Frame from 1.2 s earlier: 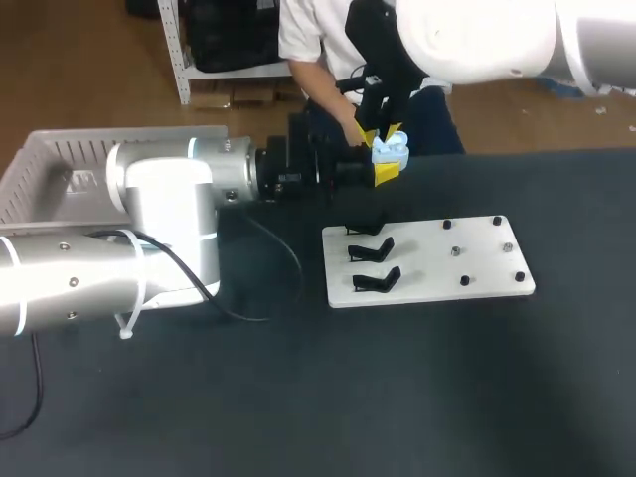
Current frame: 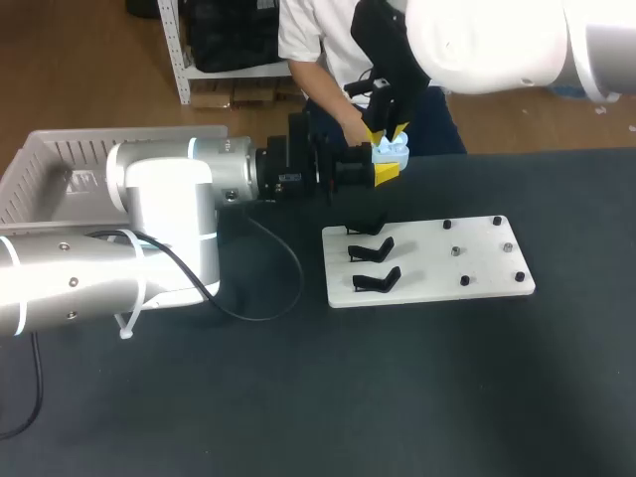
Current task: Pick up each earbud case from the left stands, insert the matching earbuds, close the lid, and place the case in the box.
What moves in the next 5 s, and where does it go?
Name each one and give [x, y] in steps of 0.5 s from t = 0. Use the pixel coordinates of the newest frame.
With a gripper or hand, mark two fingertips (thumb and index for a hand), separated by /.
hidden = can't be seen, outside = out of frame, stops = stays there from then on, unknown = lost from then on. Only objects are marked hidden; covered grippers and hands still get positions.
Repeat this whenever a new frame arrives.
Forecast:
hand on the left: [377, 147]/[372, 156] [380, 148]/[375, 157] [380, 148]/[375, 157] [380, 148]/[375, 157] [379, 148]/[374, 157] [379, 148]/[374, 157] [378, 148]/[373, 157] [377, 148]/[372, 157] [377, 147]/[372, 156] [382, 142]/[375, 153] [390, 144]/[382, 154]
robot's right gripper: [379, 142]/[388, 139] [385, 148]/[394, 144] [385, 144]/[394, 142] [383, 147]/[392, 144] [383, 149]/[392, 146] [382, 151]/[391, 148] [383, 153]/[392, 150] [378, 157]/[394, 151] [375, 158]/[395, 151] [373, 148]/[395, 141] [372, 104]/[397, 98]

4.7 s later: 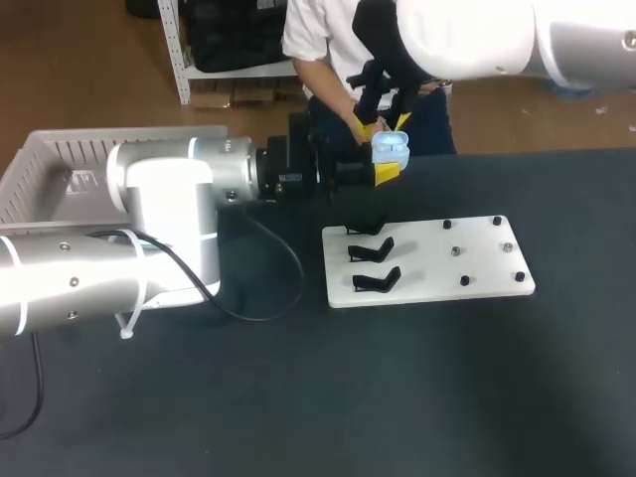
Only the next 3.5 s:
light blue earbud case: [391, 152] [391, 152] [391, 152] [391, 155] [370, 143] [289, 119] [193, 127] [163, 150]
hand on the left: [388, 141]/[381, 152] [392, 145]/[384, 156] [389, 147]/[382, 157] [389, 147]/[382, 157] [387, 146]/[383, 157] [387, 145]/[386, 158] [384, 130]/[382, 148] [376, 103]/[373, 135]
hand on the right: [411, 79]/[399, 87] [412, 79]/[397, 87] [407, 80]/[391, 87] [405, 79]/[386, 85] [400, 79]/[379, 83] [399, 80]/[379, 84] [399, 85]/[381, 102] [397, 90]/[383, 127]
robot's left gripper: [396, 156]/[398, 166] [396, 156]/[397, 166] [396, 156]/[397, 166] [396, 156]/[397, 166] [391, 149]/[393, 160] [296, 113]/[299, 125] [174, 121]/[179, 133] [165, 169]/[170, 178]
robot's right gripper: [369, 134]/[391, 127] [381, 106]/[404, 101] [384, 131]/[406, 127] [387, 140]/[411, 137] [412, 104]/[452, 106] [447, 122]/[504, 125] [457, 153]/[515, 158] [460, 162]/[521, 167]

